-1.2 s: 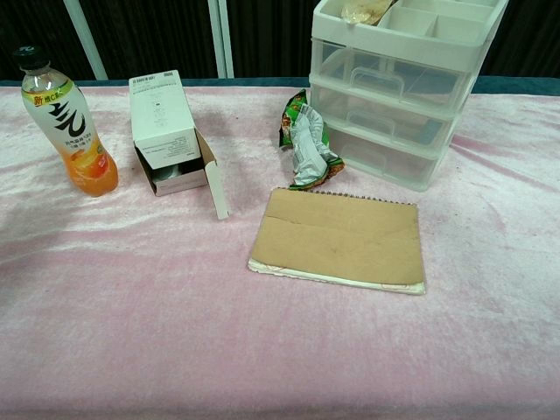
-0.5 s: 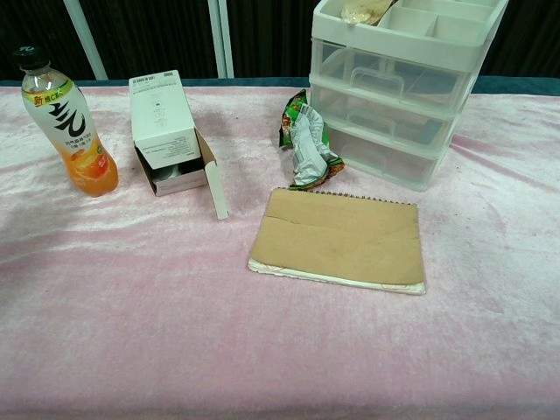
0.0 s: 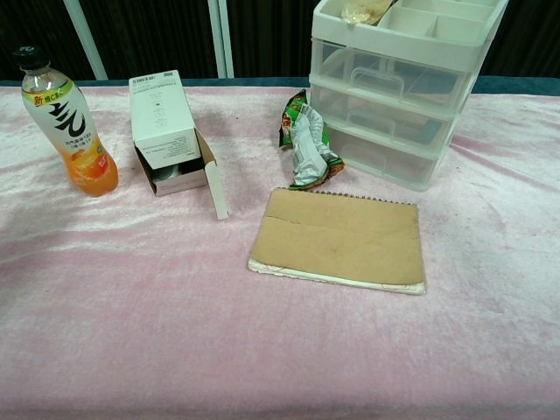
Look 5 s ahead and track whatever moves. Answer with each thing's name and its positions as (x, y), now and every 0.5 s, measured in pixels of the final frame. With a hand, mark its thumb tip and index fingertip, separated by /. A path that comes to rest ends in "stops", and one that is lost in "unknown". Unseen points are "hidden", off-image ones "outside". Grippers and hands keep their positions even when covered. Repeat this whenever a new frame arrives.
clear plastic drawer: (399, 60) (399, 60) (399, 60) (399, 60) (399, 60) (399, 60) (399, 59) (396, 59) (392, 61) (386, 67) (373, 78)
five-fingered robot hand: outside (459, 72)/(460, 14) (367, 155)/(342, 108) (354, 132)/(347, 97) (353, 117)/(352, 86) (353, 115)/(354, 85) (352, 112)/(354, 83) (346, 112)/(349, 83) (340, 115)/(344, 84) (331, 123)/(333, 89) (319, 139)/(318, 102)

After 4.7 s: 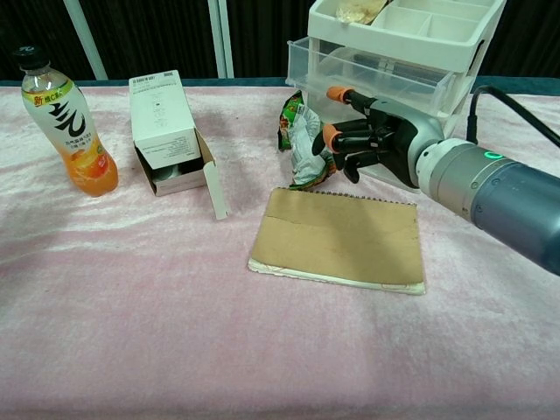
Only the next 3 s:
clear plastic drawer: (382, 70) (367, 84) (363, 93) stops
five-fingered robot hand: (326, 127)/(328, 92) (313, 148)/(312, 109) (315, 175)/(310, 135) (330, 221)/(317, 180) (472, 227)/(456, 184) outside outside

